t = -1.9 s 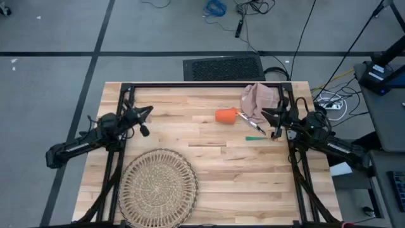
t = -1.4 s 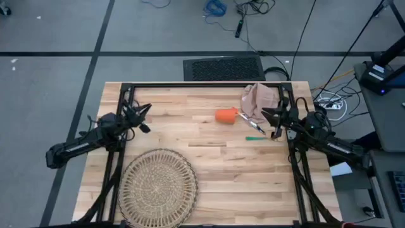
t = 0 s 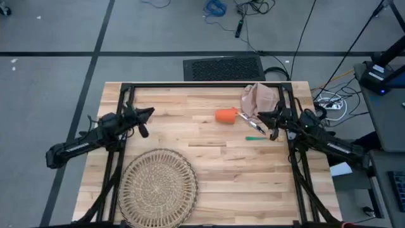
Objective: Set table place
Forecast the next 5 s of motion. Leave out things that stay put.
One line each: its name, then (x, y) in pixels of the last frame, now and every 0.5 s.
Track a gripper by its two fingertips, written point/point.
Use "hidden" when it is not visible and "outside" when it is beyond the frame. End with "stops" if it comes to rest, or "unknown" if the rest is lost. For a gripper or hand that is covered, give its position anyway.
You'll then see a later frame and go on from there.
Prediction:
left gripper: (154, 108)/(154, 110) (133, 80)/(137, 87) (151, 65)/(158, 73) (162, 87)/(166, 98) (172, 110)/(175, 123) (166, 133)/(166, 146) (156, 145)/(153, 158) (146, 146)/(142, 158) (145, 145)/(139, 156) (148, 144)/(141, 155) (149, 144)/(142, 155)
right gripper: (258, 113)/(257, 116) (277, 87)/(275, 94) (264, 72)/(261, 82) (261, 89)/(258, 98) (258, 105)/(256, 115) (241, 120)/(240, 146) (225, 137)/(223, 172) (209, 149)/(214, 180) (204, 162)/(209, 182) (203, 172)/(207, 180) (197, 173)/(201, 179)

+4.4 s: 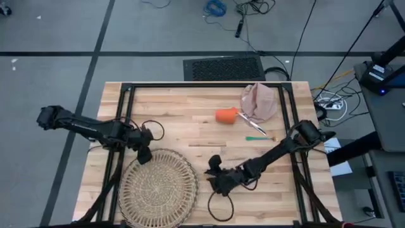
round woven wicker tray: (158, 189) (158, 189) (158, 189) (158, 189) (158, 189) (157, 190) (157, 191) (156, 190) (154, 188) (156, 170) (177, 152)
left gripper: (147, 144)/(140, 155) (148, 144)/(141, 155) (151, 145)/(143, 155) (156, 146)/(144, 156) (160, 148)/(146, 156) (164, 150)/(149, 157) (168, 153)/(154, 159) (171, 153)/(157, 159) (174, 150)/(157, 157) (173, 145)/(155, 155) (171, 142)/(153, 154)
right gripper: (204, 172)/(208, 180) (199, 173)/(202, 179) (196, 174)/(199, 178) (195, 174)/(198, 177) (195, 174)/(197, 176) (192, 174)/(195, 176) (188, 174)/(191, 175) (184, 172)/(187, 173) (181, 166)/(183, 167) (182, 152)/(184, 154) (206, 140)/(207, 142)

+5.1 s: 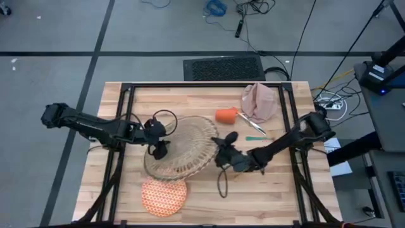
round woven wicker tray: (182, 149) (200, 165) (207, 169) (211, 171) (215, 172) (211, 173) stops
left gripper: (170, 142)/(153, 154) (170, 142)/(153, 154) (171, 142)/(153, 154) (172, 142)/(153, 154) (172, 142)/(154, 154) (172, 142)/(154, 154) (162, 156)/(148, 161) (154, 170)/(142, 175) (154, 175)/(143, 176) (155, 177)/(144, 177) (157, 178)/(150, 178)
right gripper: (211, 138)/(213, 140) (229, 155)/(231, 157) (238, 167)/(240, 169) (240, 171)/(241, 173) (242, 175)/(243, 177) (239, 181)/(240, 182) (238, 179)/(240, 184) (237, 181)/(242, 198) (233, 183)/(239, 198) (231, 184)/(235, 197) (229, 182)/(234, 196)

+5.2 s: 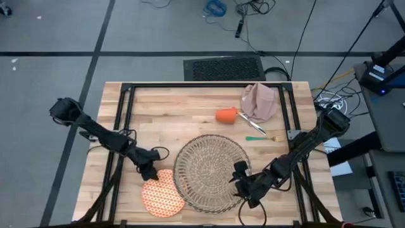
round woven wicker tray: (212, 174) (213, 174) (212, 174) (212, 170) (215, 164) (217, 160) (218, 159) (218, 162) (218, 166) (219, 171) (218, 173)
orange patterned plate: (165, 193) (166, 195) (165, 192) (164, 181) (166, 168) (168, 155) (168, 146) (168, 143) (170, 142) (172, 142) (173, 147)
left gripper: (158, 179)/(153, 178) (159, 179)/(158, 179) (157, 176)/(155, 175) (158, 164)/(156, 165) (158, 151)/(156, 152) (157, 139)/(156, 141) (157, 131)/(156, 132) (157, 128)/(156, 130) (158, 128)/(157, 129) (160, 127)/(159, 129) (161, 132)/(159, 134)
right gripper: (229, 182)/(234, 195) (228, 181)/(233, 194) (228, 181)/(232, 193) (228, 180)/(232, 193) (227, 178)/(231, 191) (227, 178)/(231, 191) (225, 177)/(229, 192) (223, 174)/(227, 195) stops

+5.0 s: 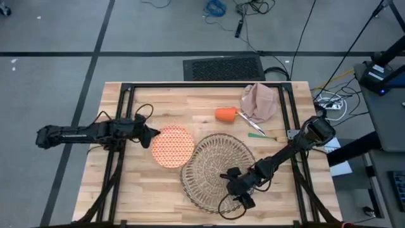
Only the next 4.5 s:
orange patterned plate: (173, 147) (171, 153) (170, 154) (172, 144) (172, 136) (177, 140) (188, 151) (194, 155) (198, 155) (201, 159)
left gripper: (161, 132)/(159, 134) (161, 139)/(160, 140) (163, 136)/(162, 138) (164, 127)/(163, 129) (163, 118)/(161, 120) (168, 122)/(167, 124) (182, 131)/(180, 133) (191, 135)/(190, 137) (195, 136)/(194, 138) (200, 140)/(199, 142)
right gripper: (221, 176)/(232, 200) (221, 175)/(232, 198) (219, 173)/(231, 196) (219, 172)/(233, 196) (219, 173)/(234, 196) (216, 170)/(232, 194) (208, 166)/(223, 191) (201, 171)/(215, 195) (200, 176)/(213, 193) (205, 173)/(216, 191)

